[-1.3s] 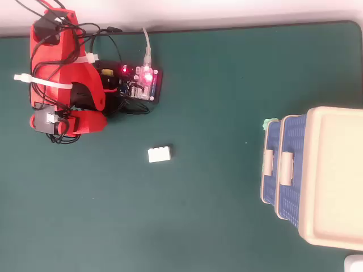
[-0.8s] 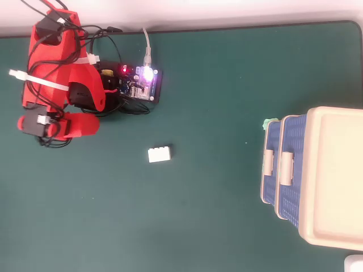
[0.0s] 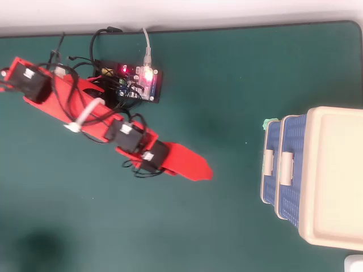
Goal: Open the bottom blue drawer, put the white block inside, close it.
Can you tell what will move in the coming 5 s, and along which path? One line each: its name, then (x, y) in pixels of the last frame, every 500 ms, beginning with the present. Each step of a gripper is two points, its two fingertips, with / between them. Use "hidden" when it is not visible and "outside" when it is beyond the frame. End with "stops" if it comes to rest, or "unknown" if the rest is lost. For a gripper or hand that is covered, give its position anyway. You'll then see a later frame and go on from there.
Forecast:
white block: hidden hidden (159, 154) (159, 154) (159, 154) (159, 154) (159, 154) (159, 154) (159, 154) (160, 159) (204, 168)
blue drawer with beige handle: (291, 165) (291, 165) (291, 165) (287, 165) (274, 164) (267, 163) stops
gripper: (203, 173)/(217, 174) (245, 161)/(251, 157) (274, 167)/(278, 163) (279, 163)/(281, 162) (228, 147)/(228, 147) (182, 172)/(189, 174) (143, 163)/(153, 180) (158, 156)/(163, 173) (161, 150)/(166, 167) (163, 156)/(166, 165) (189, 185)/(197, 193)

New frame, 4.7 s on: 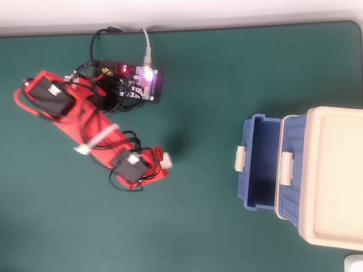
white block: (161, 163) (233, 172) (261, 167) (268, 155) (268, 155) (268, 155) hidden hidden hidden hidden hidden
blue drawer with beige handle: (267, 163) (267, 163) (267, 163) (267, 163) (267, 163) (270, 163) (278, 164) (286, 165) (291, 165) stops
gripper: (164, 161)/(168, 170) (237, 180)/(248, 185) (271, 172)/(282, 172) (269, 162)/(290, 163) (217, 169)/(239, 168) (236, 169)/(256, 167) (265, 179)/(285, 176) (98, 202)/(118, 209) (86, 131)/(103, 131) stops

